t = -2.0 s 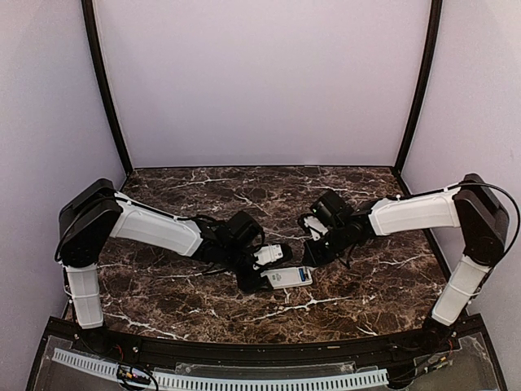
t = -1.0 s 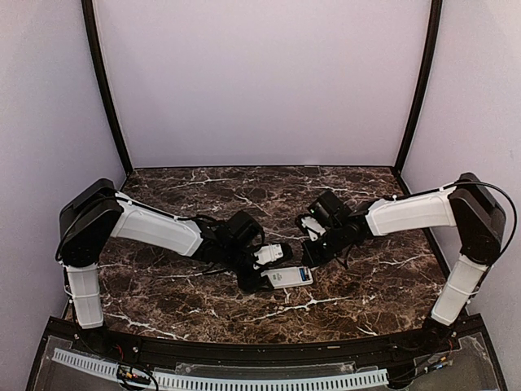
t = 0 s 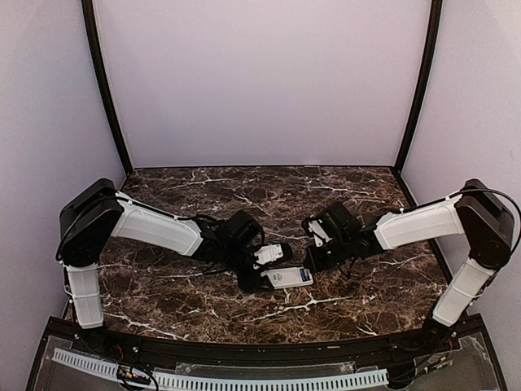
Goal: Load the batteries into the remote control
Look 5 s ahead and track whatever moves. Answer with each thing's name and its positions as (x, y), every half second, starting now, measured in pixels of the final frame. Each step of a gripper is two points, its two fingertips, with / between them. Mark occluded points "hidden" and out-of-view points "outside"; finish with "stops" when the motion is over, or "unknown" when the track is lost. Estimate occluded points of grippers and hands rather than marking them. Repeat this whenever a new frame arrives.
white battery cover: hidden (314, 261) hidden (314, 261) (314, 261) (314, 261) (312, 260) (310, 254) (308, 247) (306, 255) (307, 264)
robot's left gripper: (268, 273)/(272, 290) (268, 273)/(272, 290) (268, 273)/(272, 290) (268, 273)/(272, 290) (255, 260)/(263, 290) (242, 250)/(255, 281) (241, 244)/(254, 276) (241, 244)/(254, 276) (244, 238)/(258, 269) (236, 248)/(254, 275) (235, 260)/(253, 284)
robot's right gripper: (304, 266)/(304, 266) (307, 267)/(307, 267) (305, 269)/(305, 269) (307, 262)/(308, 261) (317, 255)/(337, 246) (317, 275)/(335, 264) (311, 269)/(325, 260) (309, 267)/(322, 259) (310, 265)/(321, 257) (310, 265)/(314, 250) (318, 282)/(315, 267)

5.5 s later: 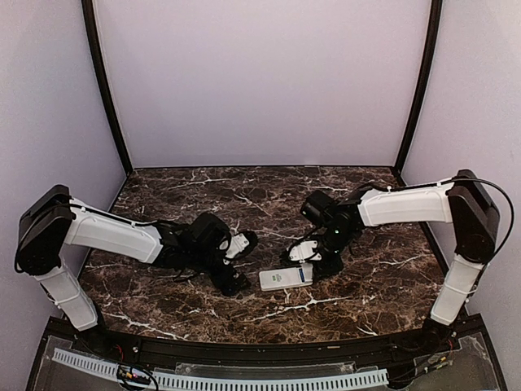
robot's left gripper: (232, 261)/(250, 286) (233, 262)/(250, 287) (233, 262)/(250, 287) (232, 264)/(248, 290) (232, 265)/(248, 291) (232, 266)/(248, 291) (231, 267)/(247, 293) (232, 259)/(248, 285) (223, 254)/(243, 280) (229, 261)/(248, 286) (232, 261)/(250, 285)
robot's right gripper: (315, 279)/(311, 264) (314, 279)/(311, 264) (314, 281)/(311, 266) (317, 278)/(313, 264) (316, 280)/(312, 265) (315, 279)/(312, 265) (315, 281)/(311, 259) (307, 238)/(310, 215) (320, 223)/(320, 223) (314, 270)/(314, 270) (308, 271)/(308, 271)

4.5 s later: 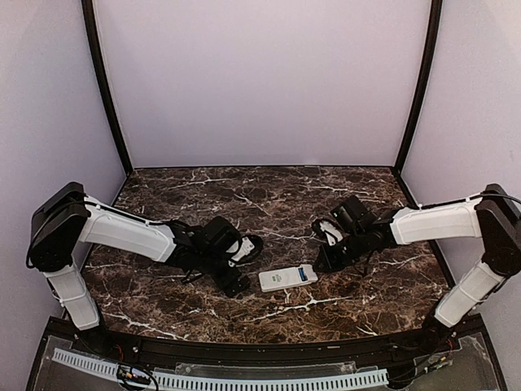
white battery cover: (309, 273) (310, 273) (309, 274) (372, 287) (379, 288) (379, 288) (376, 288) (362, 286) (353, 285) (347, 284) (345, 283)
robot's left gripper: (228, 261)/(247, 286) (232, 260)/(250, 285) (233, 260)/(252, 285) (233, 260)/(252, 285) (231, 258)/(249, 283) (227, 254)/(246, 281) (226, 253)/(245, 279) (226, 252)/(245, 279) (225, 252)/(244, 279) (225, 253)/(244, 280) (242, 268)/(254, 299)
robot's right gripper: (314, 269)/(314, 269) (308, 271)/(308, 271) (302, 273)/(302, 273) (301, 272)/(301, 272) (337, 235)/(366, 240) (368, 274)/(396, 285) (369, 280)/(391, 289) (355, 279)/(370, 286) (341, 287)/(358, 291) (337, 284)/(353, 286) (332, 268)/(348, 268)

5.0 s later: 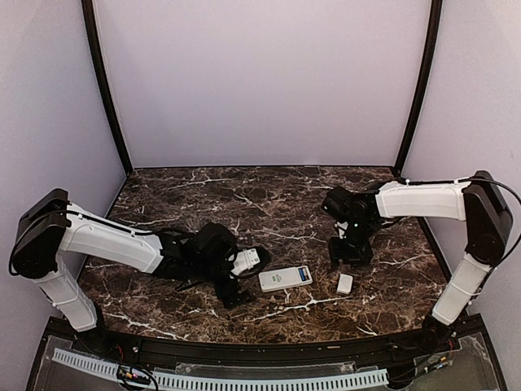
white remote control: (285, 278) (283, 278) (276, 279) (271, 280) stops
white battery cover: (345, 283) (345, 283) (345, 283) (345, 283) (345, 283) (348, 286) (330, 272) (305, 272) (300, 276) stops
robot's left gripper: (243, 267)/(254, 298) (238, 270)/(251, 299) (237, 269)/(251, 298) (230, 263)/(247, 291) stops
robot's right gripper: (333, 269)/(351, 269) (317, 275)/(317, 275) (300, 280)/(300, 280) (326, 267)/(346, 268) (338, 282)/(358, 284) (342, 284)/(352, 284) (329, 275)/(339, 276) (298, 270)/(308, 271) (292, 274)/(302, 275) stops

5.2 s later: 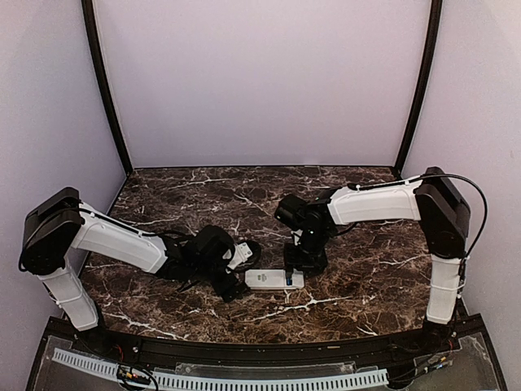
robot's left gripper: (231, 261)/(248, 289) (231, 262)/(248, 289) (231, 262)/(248, 289) (231, 262)/(248, 289) (231, 262)/(248, 289) (231, 263)/(247, 290) (220, 253)/(240, 277) (220, 258)/(241, 280) stops
robot's right gripper: (287, 277)/(305, 278) (286, 262)/(303, 262) (299, 270)/(299, 270) (293, 277)/(293, 277) (289, 277)/(289, 277) (292, 267)/(292, 267) (321, 271)/(321, 271) (314, 282)/(314, 282) (302, 283)/(302, 283) (302, 282)/(302, 282) (319, 284)/(319, 284)

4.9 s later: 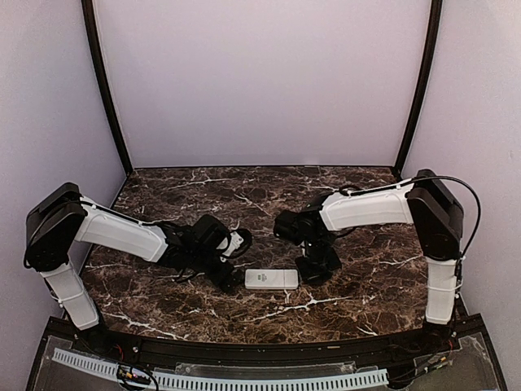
white remote control: (271, 279) (270, 279) (271, 279) (271, 279) (270, 278) (264, 270) (252, 225) (243, 207) (240, 194) stops
white battery cover: (291, 279) (290, 279) (291, 279) (291, 279) (289, 280) (282, 279) (262, 245) (251, 232) (246, 222) (245, 224) (244, 226)
robot's left gripper: (223, 260)/(243, 282) (222, 259)/(243, 282) (214, 253)/(236, 274) (183, 212)/(211, 223) (183, 212)/(212, 223) (187, 209)/(214, 221) (208, 210)/(226, 229) (227, 208)/(232, 232) (242, 194)/(247, 213) (247, 190)/(249, 205) (248, 192)/(248, 205)
robot's right gripper: (319, 283)/(319, 283) (300, 288)/(300, 288) (284, 262)/(306, 252) (251, 289)/(260, 262) (258, 286)/(262, 272) (250, 269)/(258, 255) (242, 206)/(251, 198) (238, 195)/(241, 185) (235, 187)/(237, 176) (234, 188)/(235, 178) (233, 190)/(234, 179)

